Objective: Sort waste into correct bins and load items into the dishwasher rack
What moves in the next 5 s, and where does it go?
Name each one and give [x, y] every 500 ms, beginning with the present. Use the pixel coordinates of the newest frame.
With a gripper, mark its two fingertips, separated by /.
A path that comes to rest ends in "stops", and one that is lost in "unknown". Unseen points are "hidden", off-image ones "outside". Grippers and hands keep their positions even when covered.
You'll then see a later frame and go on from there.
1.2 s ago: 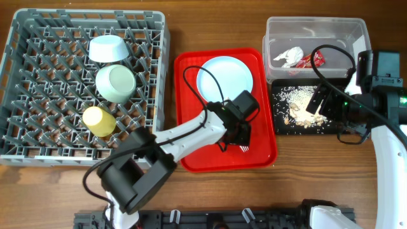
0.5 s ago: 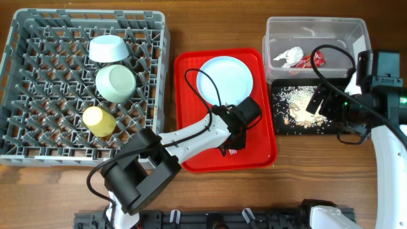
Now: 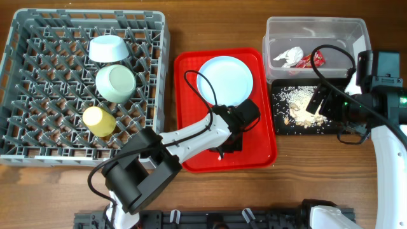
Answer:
white plastic fork: [223, 133] [209, 125] [165, 102] [148, 93] stops
light blue plate: [225, 81] [225, 81] [225, 81] [225, 81] [217, 85] [205, 90] [208, 90] [176, 50] [156, 62] [156, 66] [156, 67]
robot's left gripper: [224, 147]/[226, 148] [208, 137]/[209, 137] [146, 91]/[147, 91] [154, 87]/[170, 84] [222, 91]/[237, 103] [225, 110]/[225, 111] [231, 102]/[231, 102] [187, 54]/[187, 54] [161, 55]/[162, 55] [137, 68]/[157, 58] [111, 108]/[143, 98]
robot's right gripper: [311, 104]/[345, 121] [311, 104]/[345, 121] [311, 104]/[345, 121] [311, 104]/[345, 121] [311, 104]/[345, 121] [311, 104]/[345, 121] [311, 104]/[345, 121] [311, 104]/[345, 121] [311, 104]/[345, 121] [310, 104]/[345, 121] [280, 86]/[312, 91]

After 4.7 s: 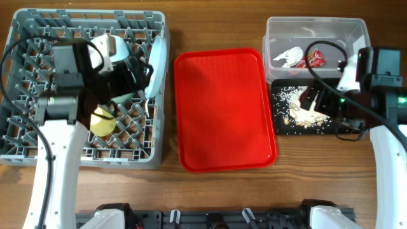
robot's left gripper: [123, 79]/[151, 70] [110, 116]/[143, 105] [105, 134]/[139, 127] [105, 134]/[139, 127] [106, 134]/[139, 128] [106, 135]/[139, 128] [106, 135]/[139, 128] [106, 135]/[139, 128] [105, 130]/[139, 125] [110, 116]/[142, 118] [113, 121]/[144, 122]
robot's right gripper: [300, 97]/[334, 110] [281, 95]/[307, 100] [297, 118]/[334, 122] [297, 117]/[333, 122] [299, 123]/[336, 124] [290, 115]/[325, 108] [280, 120]/[314, 114] stops

